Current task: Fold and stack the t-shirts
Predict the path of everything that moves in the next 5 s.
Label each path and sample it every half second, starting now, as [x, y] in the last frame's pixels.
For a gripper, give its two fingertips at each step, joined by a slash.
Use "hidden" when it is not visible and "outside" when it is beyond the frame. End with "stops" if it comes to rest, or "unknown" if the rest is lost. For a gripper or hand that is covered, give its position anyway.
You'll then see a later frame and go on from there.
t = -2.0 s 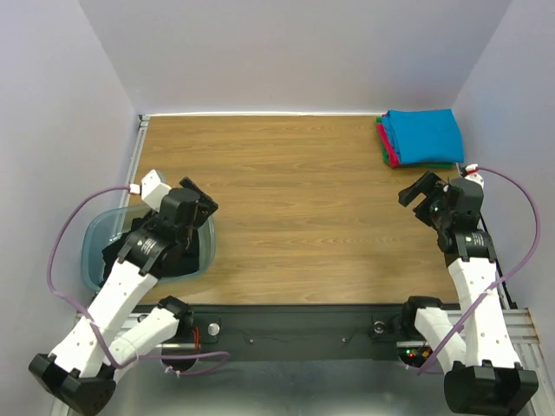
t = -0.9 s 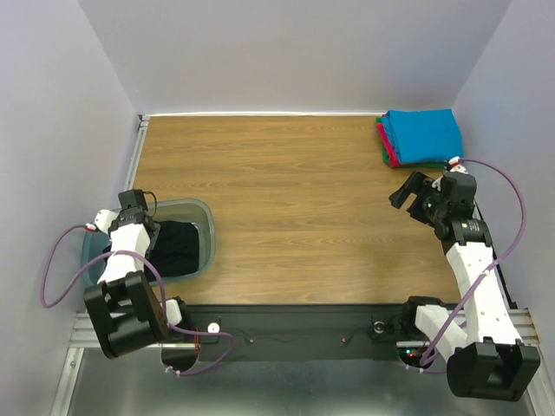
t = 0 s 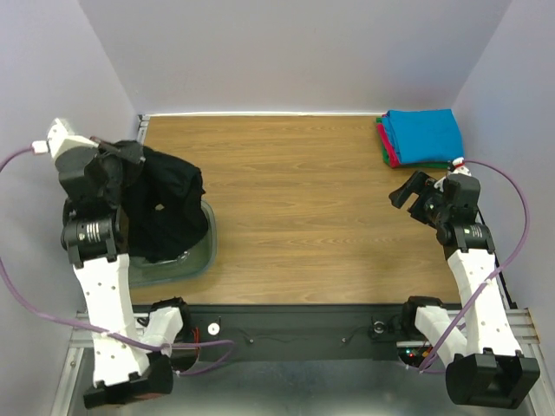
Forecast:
black t-shirt: [159, 201] [226, 170] [312, 187] [345, 193] [345, 193] [345, 193] [316, 183] [296, 178] [295, 178] [294, 174] [314, 168]
robot's left gripper: [140, 145]/[140, 145] [263, 87]/[264, 87] [275, 101]/[300, 94] [236, 189]/[260, 178] [243, 213]/[267, 204] [249, 198]/[264, 192] [248, 209]/[248, 209] [252, 221]/[252, 221] [251, 216]/[251, 216] [248, 200]/[248, 200] [215, 122]/[215, 122]
robot's right gripper: [390, 194]/[414, 208] [392, 194]/[417, 208] [405, 193]/[430, 209] [398, 201]/[423, 217] [389, 218]/[413, 235] [380, 226]/[401, 241] [361, 194]/[364, 195] [330, 163]/[349, 164] [345, 193]/[366, 197] [345, 194]/[345, 194] [392, 110]/[392, 110]

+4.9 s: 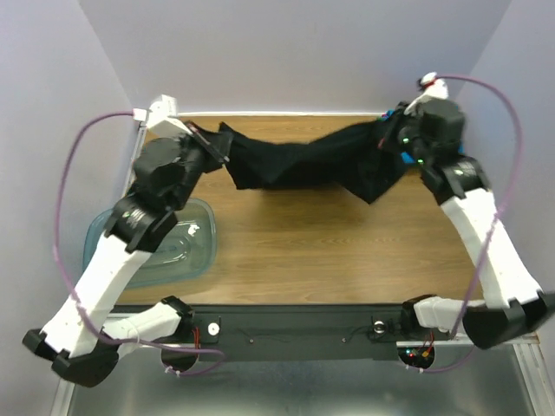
black t-shirt: [314, 161] [312, 193] [311, 225] [310, 227] [310, 227] [309, 213] [324, 180] [321, 194] [304, 232] [306, 247] [306, 240]
robot's left gripper: [229, 133]/[229, 133] [214, 132]/[214, 132] [235, 184]/[235, 184] [233, 186]/[233, 186] [232, 188]/[232, 188] [228, 174]/[228, 174] [180, 103]/[180, 103] [115, 113]/[115, 113] [174, 90]/[174, 90] [245, 144]/[245, 144] [251, 132]/[251, 132]
robot's right gripper: [378, 126]/[378, 126] [366, 124]/[369, 125] [345, 190]/[372, 195] [352, 194]/[379, 195] [351, 189]/[363, 189] [371, 170]/[371, 170] [455, 92]/[455, 92] [527, 110]/[527, 110] [469, 93]/[469, 93] [394, 155]/[394, 155] [385, 151]/[385, 151]

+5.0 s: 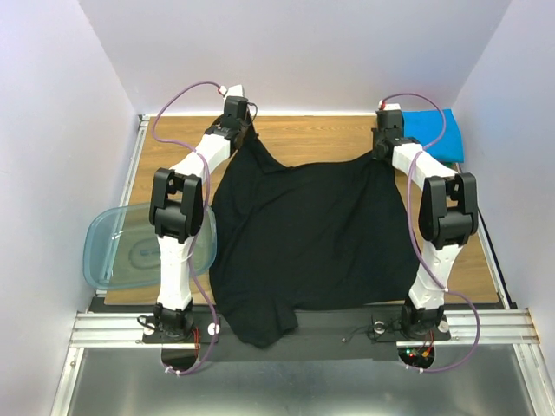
black t-shirt: [306, 240] [308, 243] [310, 248] [310, 256] stops
robot's left gripper: [251, 132]/[251, 132] [242, 138]/[242, 138] [239, 186]/[239, 186] [240, 214]/[240, 214] [233, 235]/[238, 231] [231, 235]/[244, 226] [245, 206]/[261, 197] [249, 232]/[264, 225] [244, 241]/[259, 233] [252, 207]/[270, 200] [244, 213]/[261, 205]
robot's right gripper: [385, 151]/[385, 151] [394, 156]/[394, 156] [397, 173]/[397, 173] [404, 184]/[404, 184] [400, 203]/[411, 205] [387, 195]/[416, 205] [363, 180]/[388, 193] [366, 207]/[390, 221] [375, 197]/[399, 211] [390, 185]/[411, 198] [399, 203]/[403, 205]

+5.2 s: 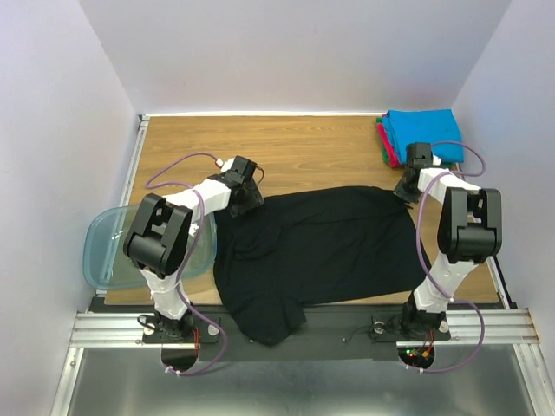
black t-shirt: [311, 251] [309, 243] [309, 240] [309, 239] [309, 235] [309, 232] [309, 225] [309, 216] stops
robot's left gripper: [243, 212]/[259, 205] [245, 199]/[261, 191] [247, 193]/[263, 186] [243, 191]/[258, 184] [239, 189]/[254, 182] [240, 184]/[255, 177] [238, 171]/[252, 164] [238, 164]/[253, 158] [249, 191]/[274, 182] [243, 297]/[271, 286] [245, 302]/[267, 293]
robot's right gripper: [404, 199]/[404, 199] [421, 186]/[437, 194] [392, 178]/[404, 184] [392, 188]/[400, 192] [414, 175]/[429, 182] [392, 190]/[397, 192] [392, 184]/[396, 186] [388, 176]/[395, 180] [389, 174]/[412, 188] [397, 204]/[418, 223] [394, 214]/[415, 233]

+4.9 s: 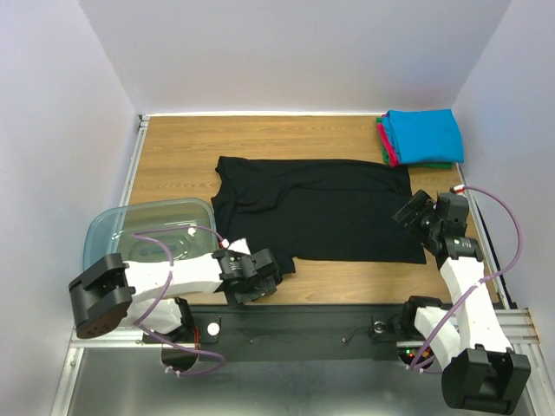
black t-shirt: [309, 216] [309, 216] [309, 216] [309, 216] [309, 216] [309, 216] [309, 217] [311, 215] [313, 205] [314, 196] [315, 193]
robot's left gripper: [244, 302]/[271, 291] [246, 301]/[261, 296] [256, 293]/[258, 292] [256, 288]/[257, 288] [254, 283]/[255, 282] [254, 283]/[256, 282] [254, 282]/[255, 282] [258, 275]/[260, 275] [260, 217]/[261, 216] [251, 179]/[252, 178] [247, 171]/[252, 170]
robot's right gripper: [394, 213]/[415, 232] [394, 214]/[416, 233] [395, 215]/[417, 234] [404, 227]/[422, 252] [404, 250]/[416, 275] [408, 251]/[412, 258] [410, 255]/[410, 255] [412, 252]/[412, 252] [412, 224]/[412, 224] [412, 204]/[412, 204] [406, 192]/[411, 198]

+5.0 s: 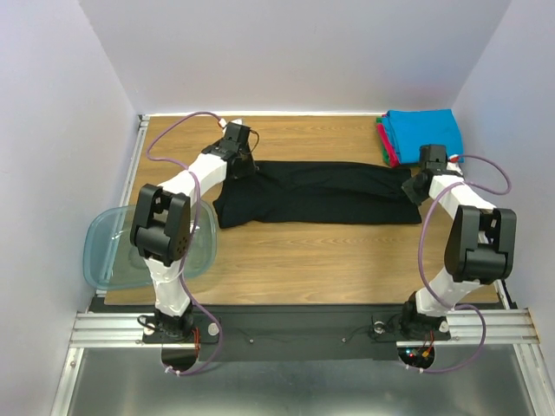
black t-shirt: [315, 193] [315, 193] [315, 193] [314, 194] [310, 206] [313, 206] stops
robot's left gripper: [249, 171]/[252, 170] [241, 186]/[261, 179] [251, 190]/[270, 182] [259, 167]/[277, 159] [286, 147]/[302, 136] [308, 141]/[319, 128] [319, 132]/[336, 121] [286, 224]/[306, 220] [275, 289]/[297, 283] [295, 285]/[295, 285] [292, 287]/[292, 287]
robot's right gripper: [407, 194]/[410, 198] [399, 177]/[418, 199] [361, 177]/[383, 190] [353, 190]/[375, 203] [312, 261]/[333, 270] [310, 253]/[329, 258] [320, 244]/[343, 252] [346, 265]/[373, 275] [348, 279]/[374, 290] [356, 282]/[360, 284] [361, 284]/[361, 284]

